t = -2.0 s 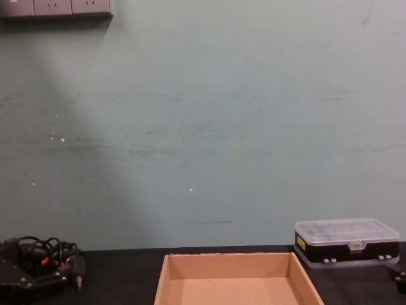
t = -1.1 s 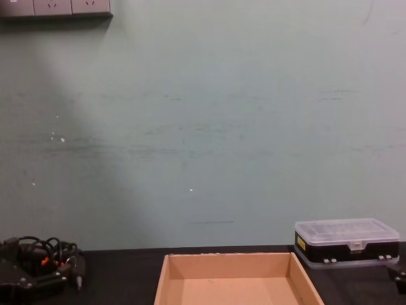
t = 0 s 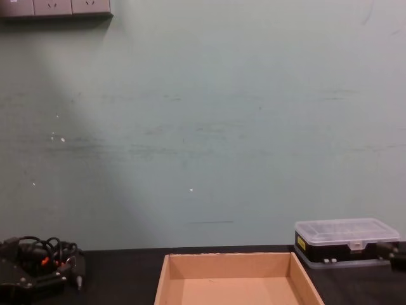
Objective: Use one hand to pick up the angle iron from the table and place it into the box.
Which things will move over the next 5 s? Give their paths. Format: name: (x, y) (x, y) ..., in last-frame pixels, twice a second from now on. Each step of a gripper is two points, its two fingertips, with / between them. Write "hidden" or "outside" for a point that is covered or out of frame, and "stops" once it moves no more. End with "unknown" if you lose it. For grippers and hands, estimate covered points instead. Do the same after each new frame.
robot's right gripper: (381, 248)/outside (370, 200)/(397, 172) (369, 282)/(377, 246) outside outside outside outside outside outside outside/(359, 301) (298, 228)/(303, 212)

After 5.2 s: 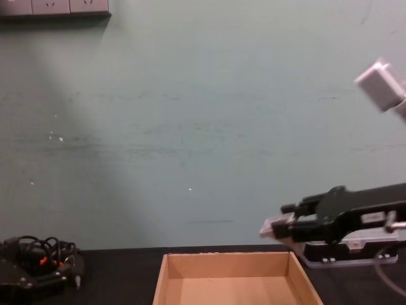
silver angle iron bracket: (283, 233) (269, 261) (273, 285) (271, 298) stops
robot's right gripper: (275, 231)/(283, 217) (260, 260)/(268, 246) (263, 270)/(273, 252) (259, 264)/(279, 235) (271, 233)/(294, 207) (295, 226)/(318, 197) outside/(314, 299) outside outside outside outside

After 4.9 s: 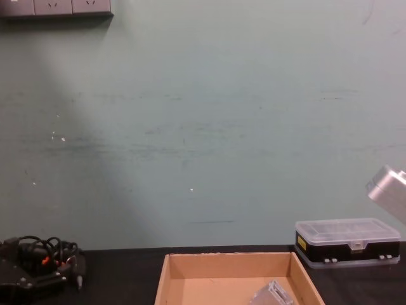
silver angle iron bracket: hidden hidden hidden hidden (275, 271) (248, 257) (233, 267) (227, 289) (225, 292) stops
robot's right gripper: outside outside outside outside (253, 262)/(264, 243) (227, 244)/(240, 229) (213, 261)/(227, 247) (210, 265)/(224, 250) (202, 271)/(229, 244) (204, 264)/(233, 236) (221, 213)/(249, 188)

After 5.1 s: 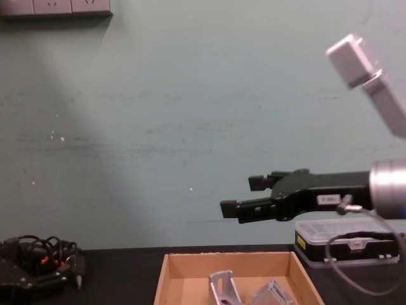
robot's right gripper: (225, 210)/(251, 184) (238, 220)/(254, 185) (240, 298)/(248, 248) outside outside outside outside outside outside outside (255, 245)/(257, 241)

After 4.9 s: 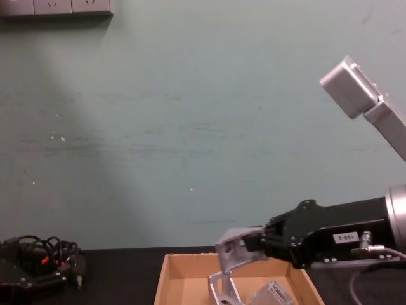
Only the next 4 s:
silver angle iron bracket: (240, 248) (261, 271) (263, 296) hidden hidden hidden hidden hidden hidden
robot's right gripper: (247, 243)/(249, 239) (268, 265)/(270, 262) (271, 292)/(273, 289) (261, 297)/(272, 277) (257, 304)/(278, 268) (268, 257)/(294, 224) (336, 217)/(374, 190) (392, 233)/outside (392, 233)/outside

